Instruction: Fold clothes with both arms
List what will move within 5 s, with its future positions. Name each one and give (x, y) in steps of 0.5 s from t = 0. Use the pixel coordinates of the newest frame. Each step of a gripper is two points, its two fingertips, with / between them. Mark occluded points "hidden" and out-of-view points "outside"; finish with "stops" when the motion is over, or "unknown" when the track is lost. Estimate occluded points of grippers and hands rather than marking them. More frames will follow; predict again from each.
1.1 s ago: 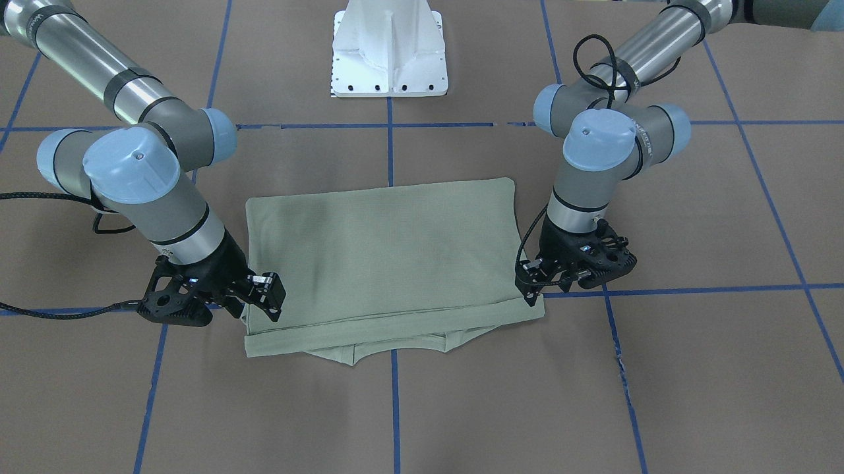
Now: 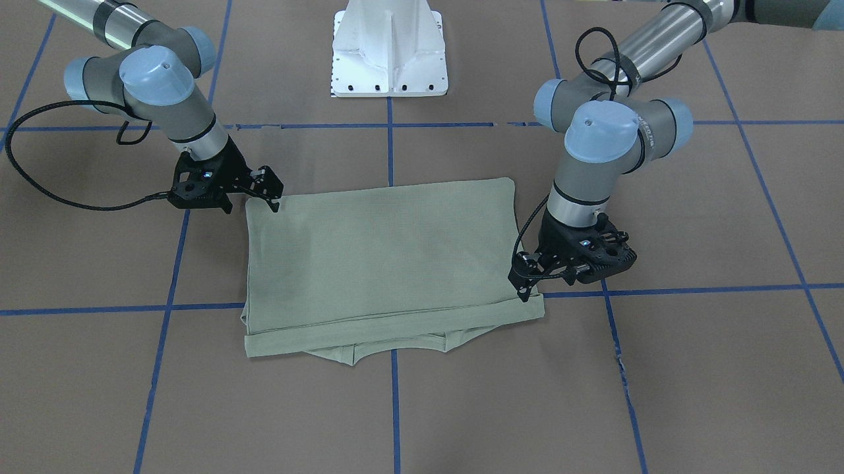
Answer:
folded green shirt: (388, 269) (388, 269) (381, 263) (357, 242) (333, 222) (307, 191) (289, 165) stops
robot's left gripper: (565, 284)/(523, 299) (565, 283)/(523, 298) (567, 284)/(524, 298) (566, 284)/(524, 298) (567, 283)/(524, 298) (569, 284)/(527, 298) (564, 279)/(521, 292) (513, 222)/(472, 229) (441, 157)/(406, 163) (430, 146)/(397, 156) (429, 151)/(398, 161)
robot's right gripper: (275, 210)/(232, 212) (278, 210)/(238, 211) (264, 214)/(258, 214) (256, 197)/(255, 197) (229, 138)/(228, 138) (225, 75)/(224, 75) (237, 51)/(218, 53) (256, 78)/(216, 83) (258, 100)/(216, 107) (254, 106)/(213, 112) (254, 106)/(213, 112)

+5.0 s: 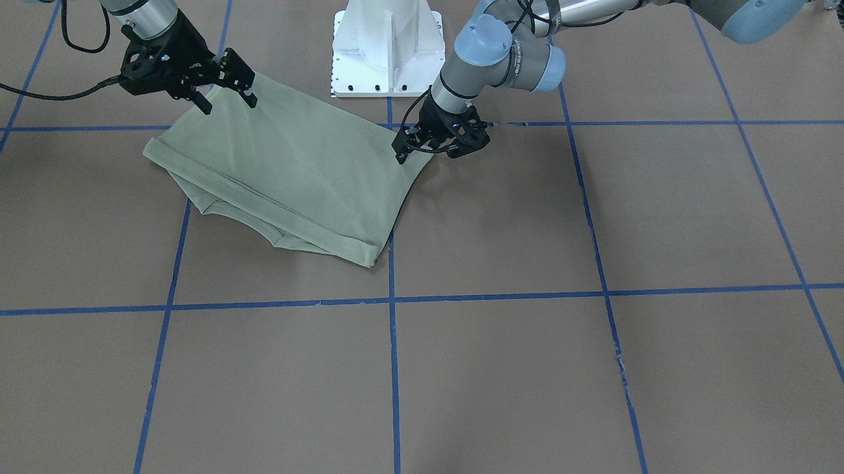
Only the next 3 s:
folded green shirt: (289, 165) (300, 172) (311, 179) (327, 192) (370, 234) (378, 258) (385, 283)
robot's left gripper: (428, 151)/(398, 161) (414, 156)/(406, 158) (416, 163)/(414, 164) (445, 208)/(443, 209) (485, 280)/(483, 281) (477, 328)/(475, 329) (468, 369)/(465, 371)

